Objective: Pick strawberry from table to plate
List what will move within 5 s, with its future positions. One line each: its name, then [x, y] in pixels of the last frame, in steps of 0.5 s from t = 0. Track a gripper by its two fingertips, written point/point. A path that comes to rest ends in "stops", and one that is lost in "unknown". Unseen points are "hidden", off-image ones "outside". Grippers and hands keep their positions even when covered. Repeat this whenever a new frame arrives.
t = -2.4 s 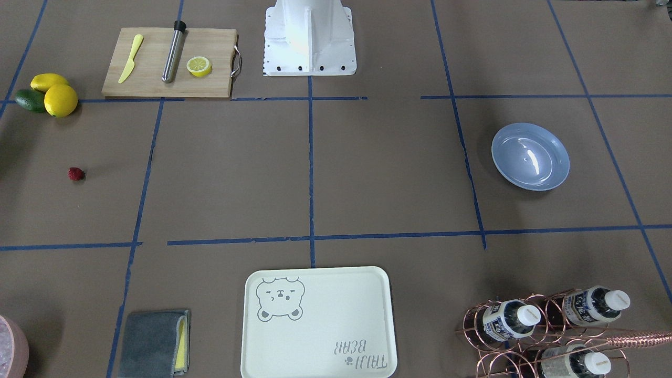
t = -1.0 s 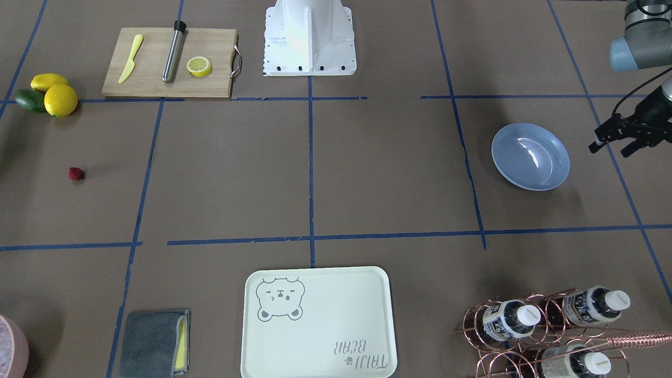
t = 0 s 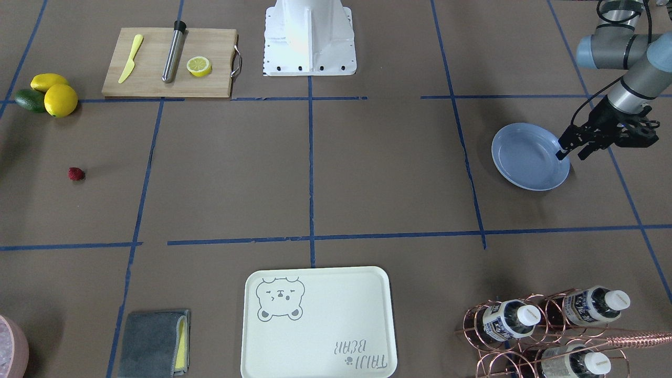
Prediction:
light blue plate: [530, 156] [530, 156] [525, 155] [520, 153] [511, 152] [432, 161] [358, 164] [307, 159] [311, 165] stops
robot's left gripper: [579, 158]/[558, 158] [568, 161]/[562, 161] [566, 161]/[558, 160] [556, 155]/[555, 154] [552, 150]/[550, 150] [497, 166]/[495, 166] [386, 148]/[385, 148] [341, 145]/[339, 145] [346, 149]/[343, 150] [362, 144]/[338, 149] [372, 142]/[342, 148]
robot's right gripper: outside outside outside outside outside outside [31, 174]/outside [57, 170]/[19, 174] [65, 169]/[27, 173] [80, 169]/[42, 174] [95, 172]/[57, 176]

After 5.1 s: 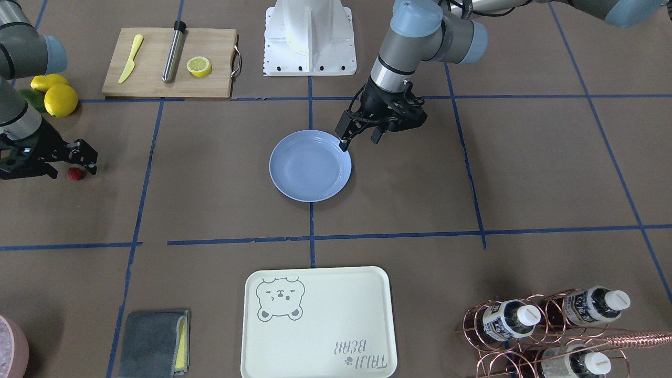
small red strawberry: [76, 174] [76, 174] [114, 167] [157, 160] [214, 156] [287, 161] [308, 166] [314, 169] [308, 169] stops
robot's left gripper: [372, 143]/[343, 149] [374, 143]/[344, 149] [382, 146]/[352, 152] [439, 159]/[403, 164] [547, 176]/[504, 174] [646, 192]/[595, 187] outside/[653, 192] outside/[665, 191] outside/[663, 190] outside/[667, 187] outside
robot's right gripper: [95, 172]/[57, 176] [88, 175]/[68, 177] [87, 170]/[74, 172] [126, 163]/[112, 165] [229, 154]/[216, 156] [296, 162]/[284, 163] [325, 171]/[313, 171] [321, 173]/[309, 173] [324, 169]/[297, 168] [285, 155]/[243, 153] [147, 166]/[94, 172]

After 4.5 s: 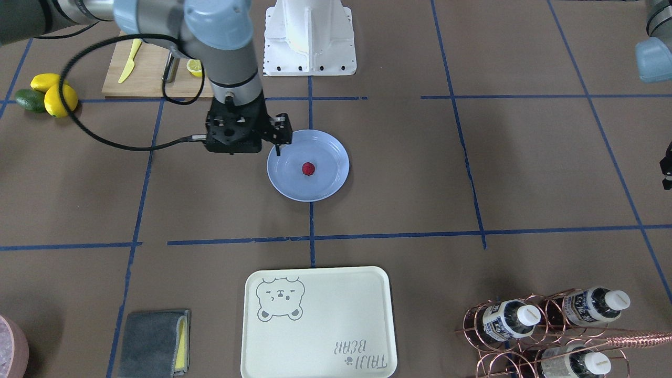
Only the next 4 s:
robot's left gripper: outside/[667, 186] outside outside outside stops
robot's right gripper: [279, 155]/[236, 154] [137, 166]/[85, 173] outside outside outside outside outside stops

